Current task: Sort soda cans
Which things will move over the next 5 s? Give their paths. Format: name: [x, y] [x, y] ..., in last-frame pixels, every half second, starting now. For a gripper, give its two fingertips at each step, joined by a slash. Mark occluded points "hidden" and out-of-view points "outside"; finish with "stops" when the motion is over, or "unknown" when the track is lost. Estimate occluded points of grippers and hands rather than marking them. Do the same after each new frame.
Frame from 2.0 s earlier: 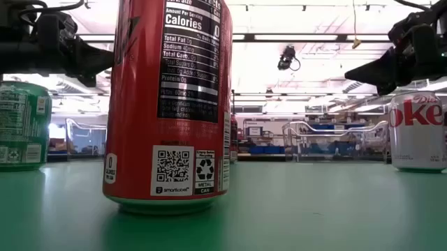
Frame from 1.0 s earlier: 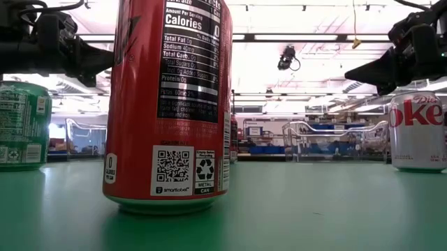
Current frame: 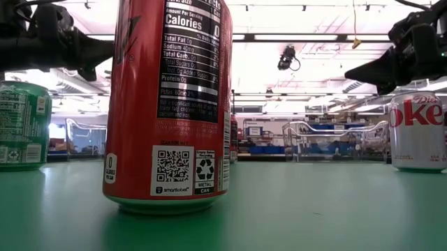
robot's left gripper: [122, 48]/[121, 47] [130, 26]/[129, 25] outside [156, 18]/[156, 17] [104, 51]/[106, 42] [45, 66]/[47, 56] [30, 69]/[33, 63] [20, 80]/[19, 78] [15, 94]/[15, 93] [26, 87]/[32, 82] [16, 88]/[22, 85]

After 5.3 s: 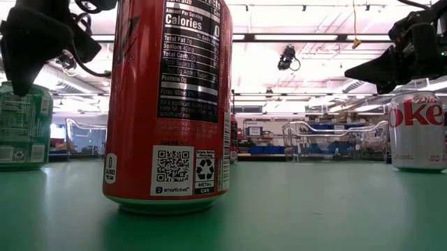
green soda can: [22, 127] [29, 123] [60, 105] [106, 90] [115, 105] [108, 125] [107, 135] [110, 138] stops
robot's left gripper: [15, 96]/[20, 95] [23, 112]/[27, 111] [52, 96]/[63, 93] [103, 73]/[123, 71] [106, 101]/[123, 103] [100, 117]/[118, 118] [99, 125]/[118, 126] [96, 124]/[117, 126] [100, 114]/[118, 117] [139, 78]/[154, 78] [206, 33]/[210, 30]

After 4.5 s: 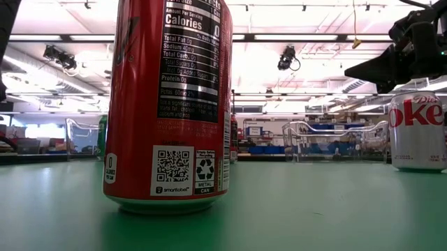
red soda can: [227, 141] [227, 141] [227, 141] [227, 141] [227, 141] [227, 141] [227, 141] [227, 141] [237, 121] [272, 77] [304, 111]
robot's left gripper: [139, 78]/[154, 78] [206, 33]/[210, 30] [220, 58]/[221, 57] [215, 64]/[215, 64] [216, 71]/[216, 71] [206, 40]/[206, 40] [185, 36]/[185, 36] [183, 40]/[183, 40] stops
robot's right gripper: [346, 73]/[346, 73] [346, 73]/[346, 73] [348, 32]/[348, 32] [317, 26]/[317, 26] [266, 45]/[267, 48] [231, 64]/[238, 70] [216, 107]/[231, 111] [215, 124]/[232, 128] [216, 119]/[228, 123] [262, 67]/[276, 70] [294, 98]/[312, 100]

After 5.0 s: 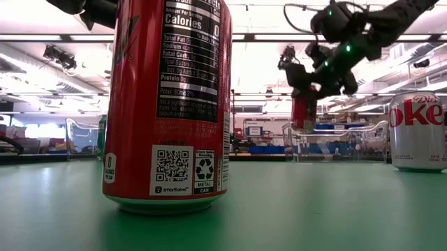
red soda can: [304, 111] [305, 122] [307, 134] [307, 139] stops
silver Diet Coke can: [418, 132] [418, 132] [418, 132] [418, 132] [418, 132] [418, 132] [418, 132] [418, 132] [413, 130] [397, 68] [444, 3]
robot's left gripper: [183, 41]/[183, 41] [183, 42]/[183, 42] [182, 43]/[182, 43] [182, 43]/[182, 43] [182, 44]/[182, 44] [182, 45]/[182, 45] [180, 50]/[180, 50] [178, 54]/[178, 54] stops
robot's right gripper: [294, 98]/[312, 100] [296, 121]/[314, 122] [295, 126]/[317, 129] [292, 120]/[312, 121] [279, 75]/[293, 79] [347, 43]/[351, 63] [416, 65]/[410, 75] [423, 95]/[407, 98] [437, 121]/[422, 123] [406, 66]/[398, 81] outside

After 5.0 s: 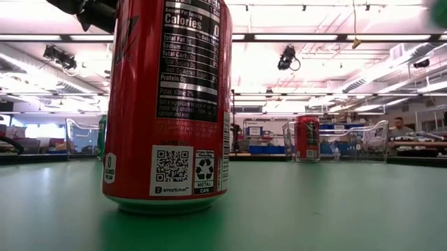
robot's left gripper: [178, 54]/[178, 54] [178, 54]/[178, 54] [178, 54]/[178, 54] [178, 54]/[178, 54] [178, 54]/[178, 54] [178, 54]/[178, 54] [178, 54]/[178, 54] [178, 45]/[178, 44] [174, 60]/[174, 60] [171, 97]/[168, 94] [184, 117]/[174, 108]
robot's right gripper: outside outside outside outside outside outside outside outside [343, 87]/[343, 96] [244, 124]/[244, 125] [232, 127]/[232, 127]

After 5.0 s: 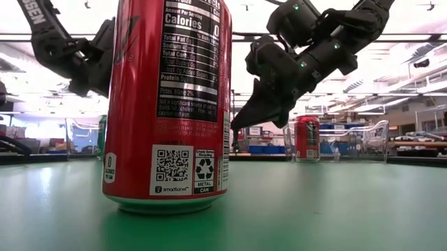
green soda can: hidden hidden hidden hidden hidden [226, 131] [236, 137] [247, 145] [257, 151] [264, 151] [265, 151]
robot's left gripper: [184, 117]/[174, 108] [199, 128]/[189, 117] [201, 125]/[190, 111] [202, 123]/[192, 107] [203, 129]/[199, 108] [211, 129]/[205, 108] [211, 128]/[206, 117] [210, 125]/[207, 120] [210, 124]/[209, 122] [208, 120]/[208, 120] [206, 121]/[206, 121]
robot's right gripper: [232, 127]/[232, 127] [225, 141]/[225, 141] [224, 141]/[224, 141] [219, 135]/[219, 135] [217, 130]/[217, 130] [199, 103]/[199, 103] [214, 129]/[214, 129] [219, 134]/[219, 134] [237, 117]/[243, 118] [235, 122]/[248, 124] [249, 120]/[250, 120]

